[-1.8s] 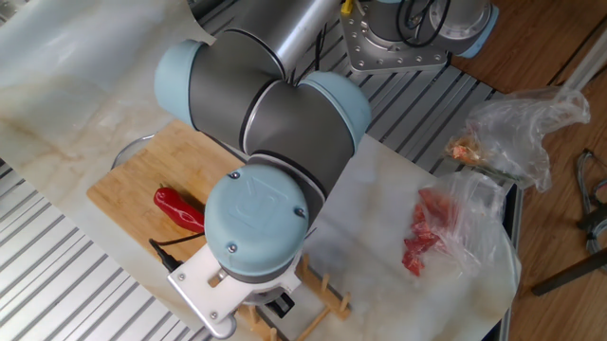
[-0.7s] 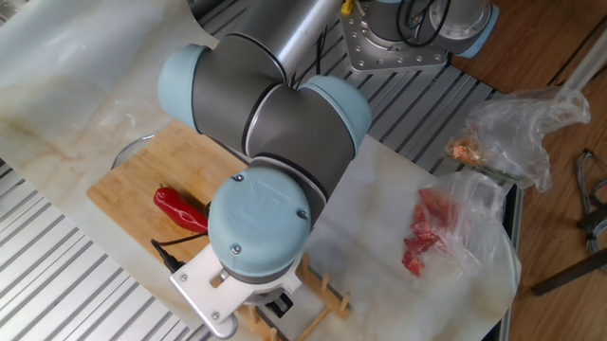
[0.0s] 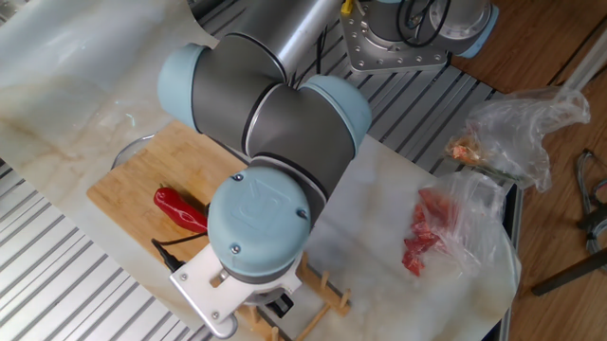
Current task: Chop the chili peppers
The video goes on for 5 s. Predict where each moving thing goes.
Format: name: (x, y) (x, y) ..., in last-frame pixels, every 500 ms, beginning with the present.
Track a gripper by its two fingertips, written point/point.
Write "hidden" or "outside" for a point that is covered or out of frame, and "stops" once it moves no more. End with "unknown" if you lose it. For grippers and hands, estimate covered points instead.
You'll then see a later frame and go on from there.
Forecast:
steel cleaver: (249, 287) (251, 280) (252, 275) (249, 242) (215, 244) (204, 240) (200, 234) (195, 228) (201, 225) (207, 220) (195, 220)
gripper: (258, 285)/(257, 285) (261, 284)/(260, 283) (270, 266)/(269, 265) (270, 232)/(269, 232) (230, 222)/(229, 222) (205, 228)/(204, 228) (200, 221)/(200, 221) (201, 213)/(200, 213) (204, 203)/(203, 202) (221, 200)/(221, 200) (214, 202)/(213, 202)

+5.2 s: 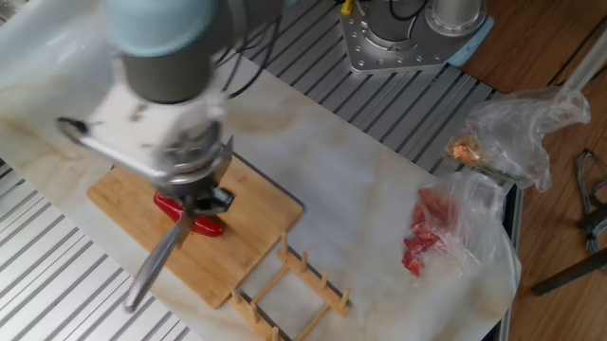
steel cleaver: (186, 221) (171, 234) (169, 236) (170, 238) (171, 239) (171, 241) (175, 242) (176, 241) (178, 241) stops
gripper: (195, 209)/(194, 209) (180, 227)/(180, 226) (178, 229)/(178, 229) (180, 232)/(179, 231) (180, 233)/(179, 233) (180, 234)/(179, 234) (183, 235)/(183, 234) (184, 234)/(184, 233) (186, 234)/(185, 234) stops

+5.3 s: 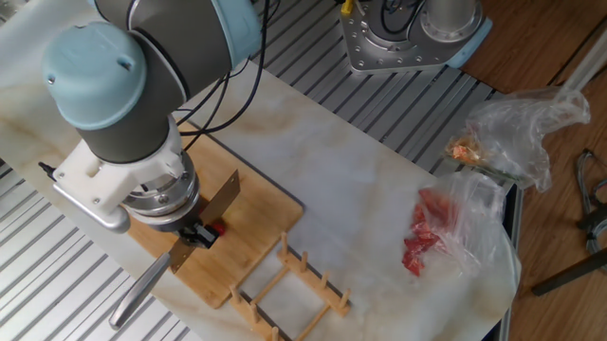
red chili tip piece: (217, 227) (215, 227) (214, 228) (214, 229) (214, 231) (214, 232) (215, 232) (216, 232) (217, 233) (234, 245) (236, 248)

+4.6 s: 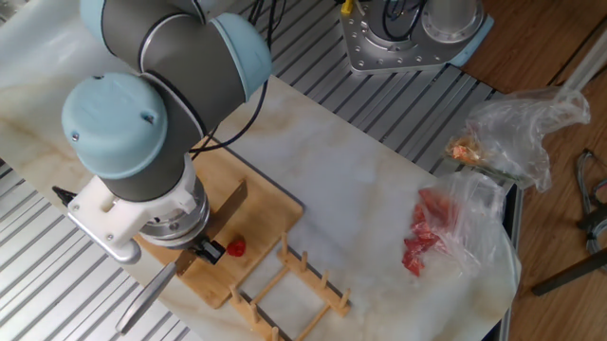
steel cleaver: (188, 253) (179, 243) (171, 240) (162, 236) (160, 238) (163, 239) (164, 236) (165, 232) stops
gripper: (197, 247)/(196, 246) (191, 239)/(190, 239) (173, 228)/(173, 227) (166, 226)/(165, 226) (169, 230)/(169, 229) (172, 232)/(171, 231) (173, 231)/(172, 230) (174, 226)/(173, 226) stops

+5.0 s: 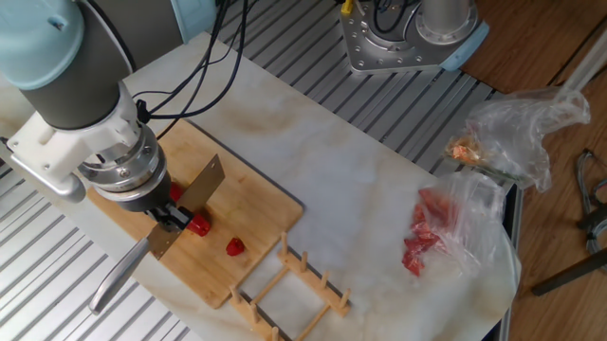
steel cleaver: (161, 230) (163, 231) (165, 231) (167, 231) (170, 229) (170, 232) (165, 242) (165, 244) (167, 245) (169, 248) (170, 250)
gripper: (171, 225)/(170, 224) (172, 226)/(171, 226) (173, 228)/(172, 228) (173, 231)/(172, 230) (173, 234)/(172, 233) (171, 237)/(170, 236) (172, 239)/(172, 238) (174, 241)/(173, 240) (175, 246)/(174, 246) (176, 252)/(175, 251) (180, 247)/(179, 247)

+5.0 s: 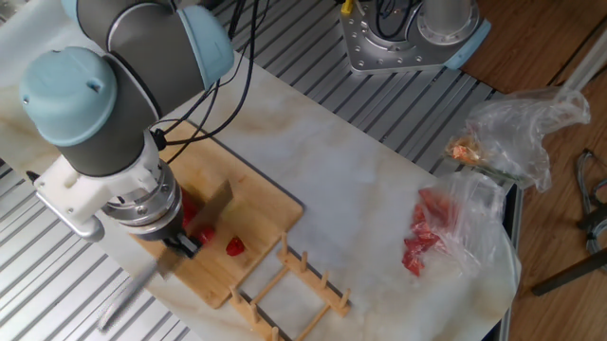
steel cleaver: (170, 250) (170, 247) (172, 249) (173, 250) (176, 252) (177, 253) (179, 250) stops
gripper: (179, 249)/(179, 248) (180, 241)/(179, 241) (181, 243)/(180, 243) (181, 250)/(180, 249) (185, 248)/(184, 247) (186, 249)/(185, 249) (187, 250)/(186, 250) (190, 240)/(189, 239) stops

